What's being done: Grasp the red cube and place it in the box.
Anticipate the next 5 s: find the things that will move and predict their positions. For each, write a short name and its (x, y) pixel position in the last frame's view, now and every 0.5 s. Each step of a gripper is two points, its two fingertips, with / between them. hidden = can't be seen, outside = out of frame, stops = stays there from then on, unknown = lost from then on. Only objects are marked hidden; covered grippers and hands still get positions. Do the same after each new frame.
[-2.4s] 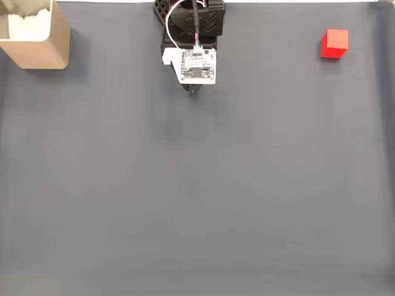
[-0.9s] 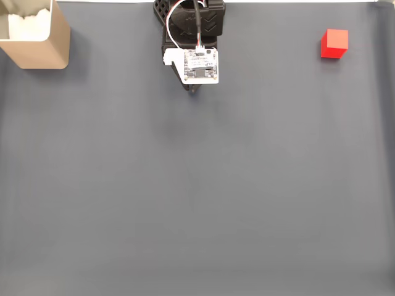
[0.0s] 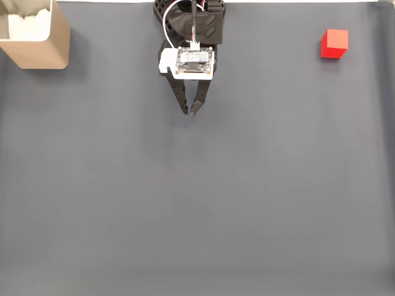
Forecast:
black robot gripper: (186, 113)/(192, 115) (214, 112)/(220, 112) (241, 110)/(248, 108) (270, 102)/(277, 99) (306, 72)/(312, 67) (333, 46)/(339, 38) (332, 37)/(335, 24) (330, 27)/(332, 10) (329, 24)/(330, 2) (329, 31)/(329, 5) (330, 38)/(328, 7)

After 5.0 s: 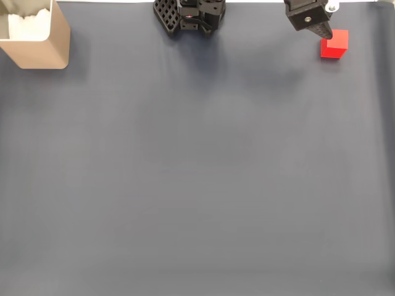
black robot gripper: (330, 39)/(328, 7) (333, 43)/(331, 11) (333, 47)/(330, 15) (333, 51)/(330, 19) (334, 53)/(330, 22) (335, 55)/(331, 24) (335, 56)/(331, 27) (335, 54)/(331, 32) stops

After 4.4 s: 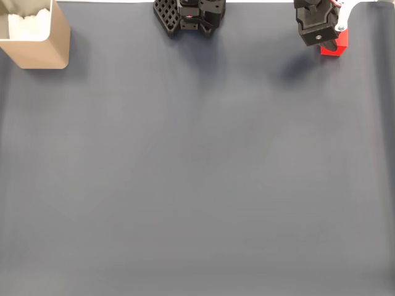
red cube: (335, 42) (335, 42) (336, 43) (347, 60) (315, 105) (239, 134) (158, 137) (88, 112) (54, 80) (36, 49) (19, 18)
black robot gripper: (335, 51)/(331, 33) (335, 51)/(332, 34) (336, 51)/(332, 34) (344, 69)/(348, 49) (306, 113)/(325, 94) (225, 137)/(254, 130) (144, 134)/(176, 141) (78, 100)/(104, 122) (45, 66)/(65, 92) (28, 37)/(42, 61) (12, 8)/(18, 29)

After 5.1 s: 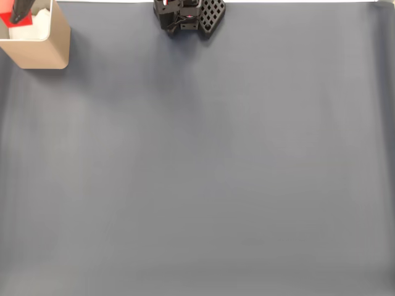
red cube: (15, 12) (18, 3) (17, 2) (15, 4) (22, 16) (30, 28) (34, 35) (34, 35) hidden hidden (34, 35)
black robot gripper: (9, 2)/(14, 23) (14, 0)/(16, 13) (12, 0)/(13, 11) (9, 0)/(11, 11) (8, 0)/(11, 19) (8, 0)/(12, 26) (4, 0)/(9, 18) (0, 18)/(3, 24) (21, 80)/(26, 87) (83, 120)/(90, 125) (164, 131)/(171, 133)

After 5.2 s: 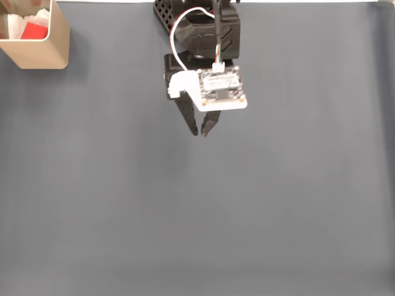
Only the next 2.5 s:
black robot gripper: (196, 135)/(204, 136) (196, 121)/(203, 122) (192, 111)/(199, 113) (188, 102)/(195, 104) (188, 91)/(193, 93) (188, 90)/(193, 92)

